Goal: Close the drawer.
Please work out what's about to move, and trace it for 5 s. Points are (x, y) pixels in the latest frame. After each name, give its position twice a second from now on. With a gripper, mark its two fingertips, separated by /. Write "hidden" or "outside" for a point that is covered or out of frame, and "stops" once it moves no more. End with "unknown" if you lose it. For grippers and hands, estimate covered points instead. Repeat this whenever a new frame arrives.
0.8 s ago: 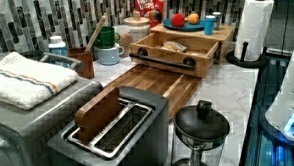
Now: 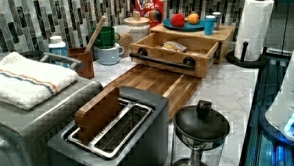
wooden drawer with black handle: (175, 55) (175, 55) (175, 55) (175, 55) (175, 55) (175, 55) (175, 55) (177, 53) (179, 52) (183, 49) (187, 45)
black robot gripper: outside (130, 15)/(150, 12) (130, 26)/(140, 24) (132, 42)/(134, 41) (135, 64)/(137, 63) (150, 76)/(152, 75) (157, 77)/(158, 76) (160, 71)/(162, 70) (164, 66)/(165, 65) (169, 60)/(170, 59) (175, 54)/(177, 53)

